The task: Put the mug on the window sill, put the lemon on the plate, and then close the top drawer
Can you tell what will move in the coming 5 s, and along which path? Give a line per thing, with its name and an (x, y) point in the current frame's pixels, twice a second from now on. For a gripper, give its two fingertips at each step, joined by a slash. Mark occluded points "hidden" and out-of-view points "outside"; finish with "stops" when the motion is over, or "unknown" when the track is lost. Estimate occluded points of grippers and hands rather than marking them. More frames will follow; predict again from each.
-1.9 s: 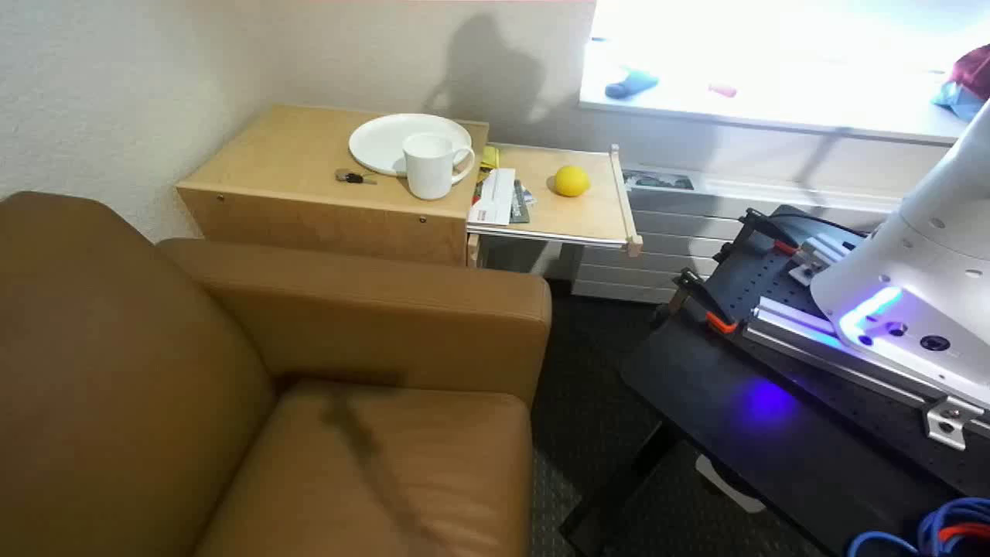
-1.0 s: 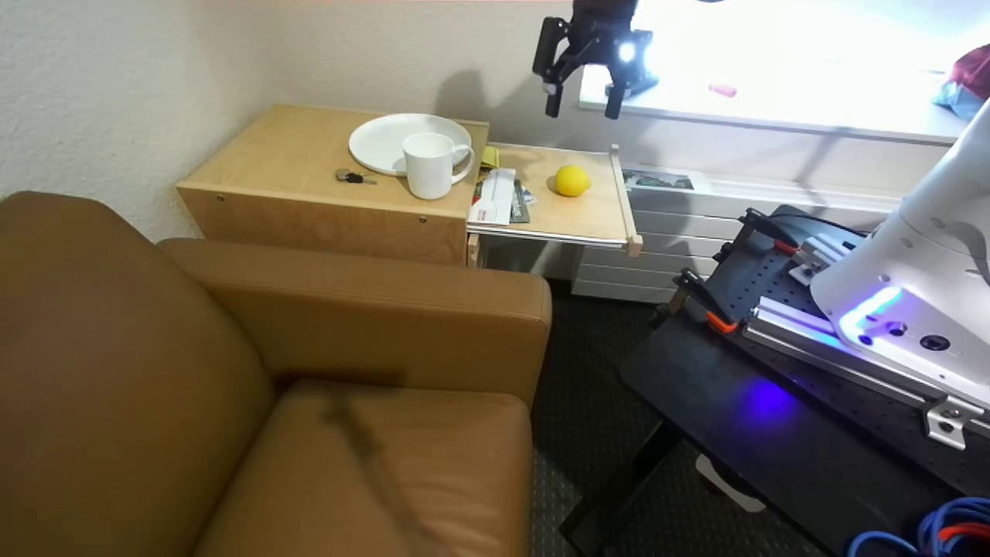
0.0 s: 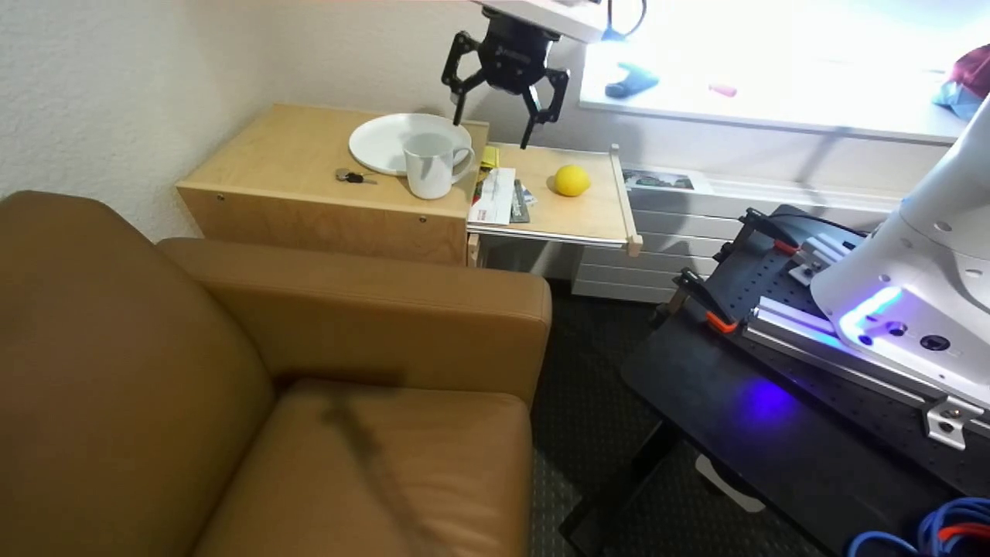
gripper: (518, 143)/(457, 122) (470, 145)/(418, 113) (480, 148)/(441, 117) (478, 153)/(439, 122) (461, 174)/(425, 142) (461, 177)/(426, 146) (462, 181)/(428, 150) (464, 184)/(430, 154) (459, 184)/(434, 161) (448, 178)/(442, 172) (449, 177)/(447, 175)

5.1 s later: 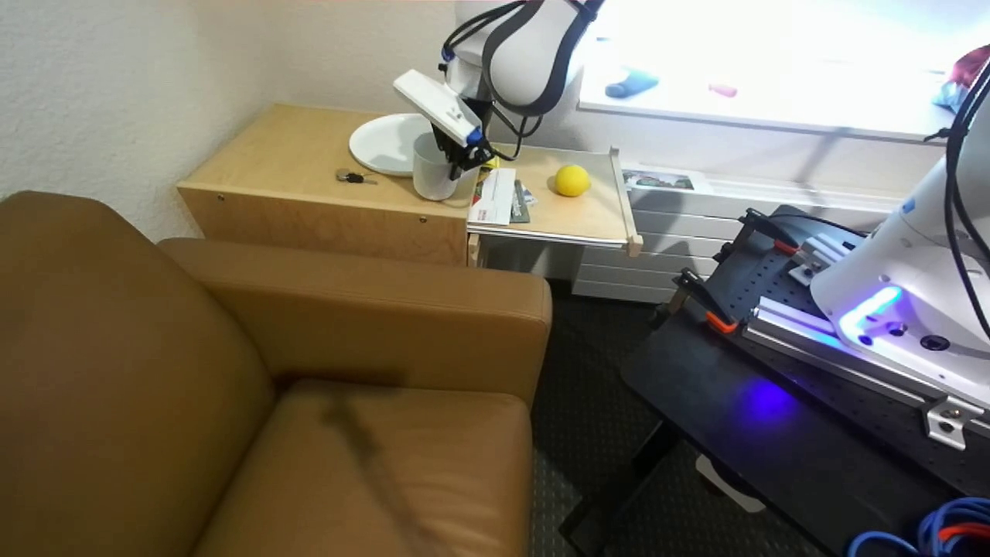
white mug: (439, 166) (486, 99) (558, 58) (573, 54) (607, 53) (649, 52) (691, 51) (694, 65) (696, 79) stops
gripper: (451, 176)/(449, 174) (496, 107)/(494, 106) (576, 60)/(575, 59) (585, 56)/(583, 55) (643, 55)/(642, 54) (683, 56)/(683, 55) (693, 52)/(694, 51) (691, 82)/(692, 81) (689, 79)/(690, 78) (685, 81)/(689, 78) (679, 66)/(692, 56)

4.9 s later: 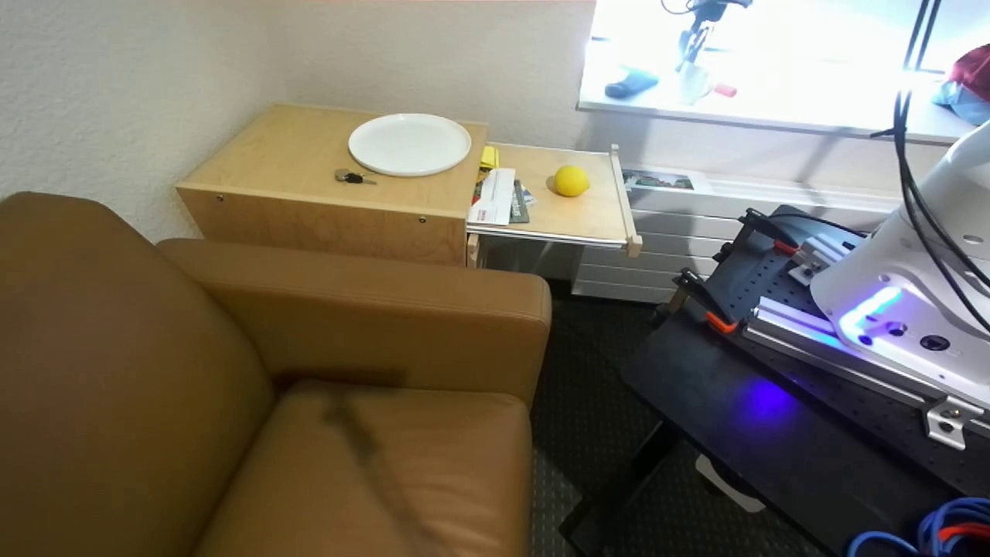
gripper: (678, 71)/(690, 63) (694, 11)/outside outside (720, 4)/outside (687, 78)/(662, 60) (666, 124)/(635, 104) (645, 134)/(617, 112) (605, 165)/(585, 138) (595, 177)/(581, 148) (581, 175)/(575, 147) (576, 178)/(571, 150)

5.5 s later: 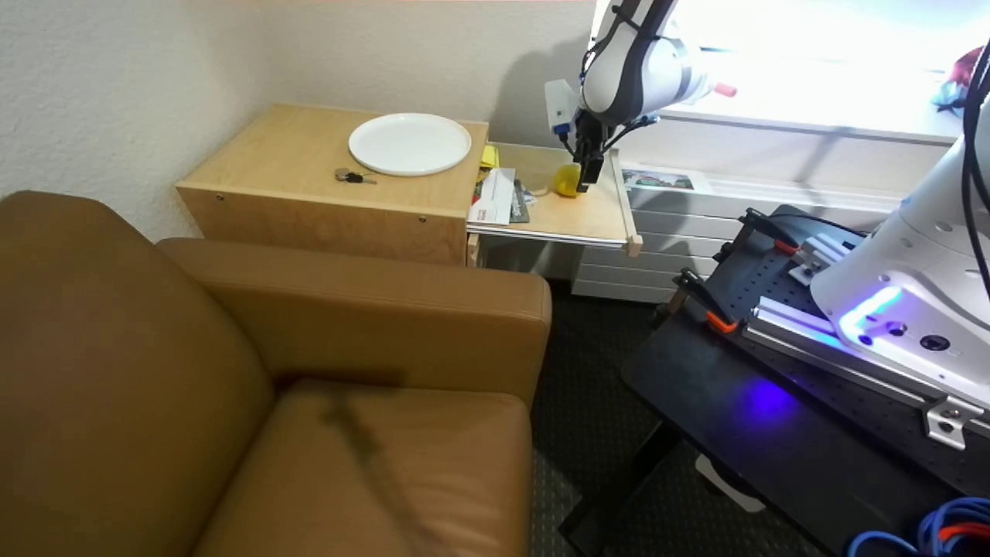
yellow lemon: (571, 181) (571, 181) (568, 181) (559, 146) (549, 105) (533, 103) (511, 110) (467, 89) (440, 88) (428, 112) (421, 125)
gripper: (581, 190)/(576, 162) (574, 194)/(569, 166) (569, 195)/(565, 175) (567, 185)/(563, 165) (560, 130)/(548, 106) (555, 123)/(542, 98) (509, 127)/(497, 102) (441, 92)/(433, 64) (446, 108)/(440, 81) (420, 133)/(420, 107) (417, 136)/(419, 112)

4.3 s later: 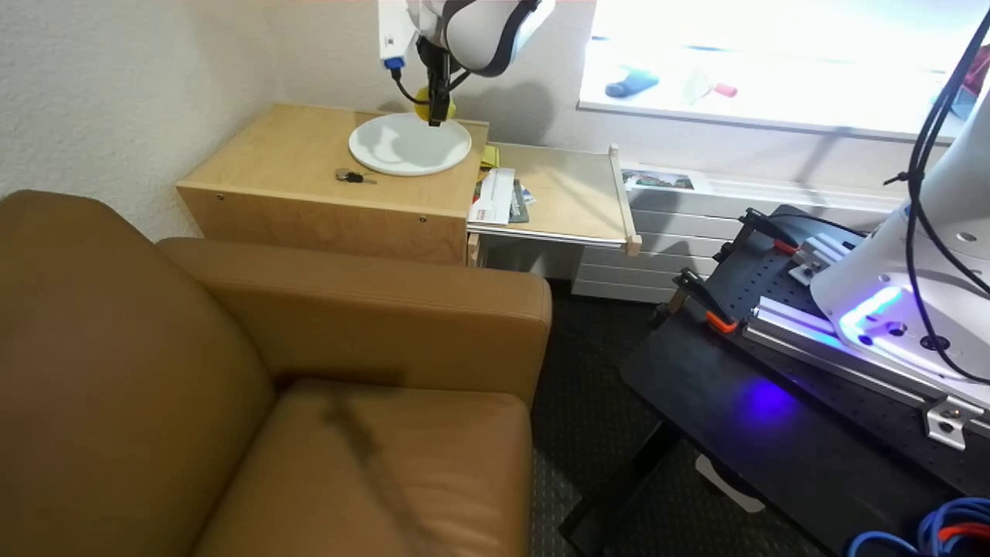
yellow lemon: (435, 105) (420, 120) (424, 131) (430, 142) stops
gripper: (433, 122)/(430, 95) (416, 135)/(417, 110) (418, 137)/(426, 115) (422, 154)/(435, 135) (413, 142)/(433, 121) (469, 108)/(479, 85) (558, 92)/(557, 78) (593, 86)/(587, 72) (614, 128)/(609, 118) (644, 161)/(648, 157) (630, 184)/(644, 177)

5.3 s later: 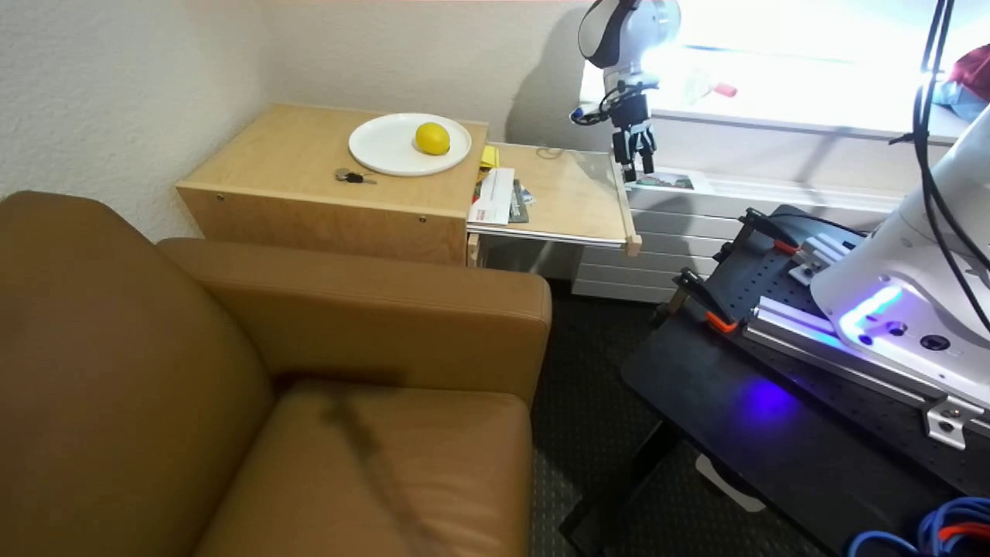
wooden drawer: (552, 195) (552, 195) (552, 195) (542, 194) (511, 191) (486, 188) (473, 188) (456, 186) (432, 184) (413, 183) (413, 183)
gripper: (633, 182)/(649, 174) (676, 179)/(699, 173) (642, 195)/(670, 193) (633, 198)/(661, 196) (595, 202)/(623, 201) (562, 188)/(588, 184) (562, 200)/(587, 192) (560, 218)/(586, 209) (507, 219)/(535, 215) (489, 220)/(517, 216) (522, 212)/(550, 205)

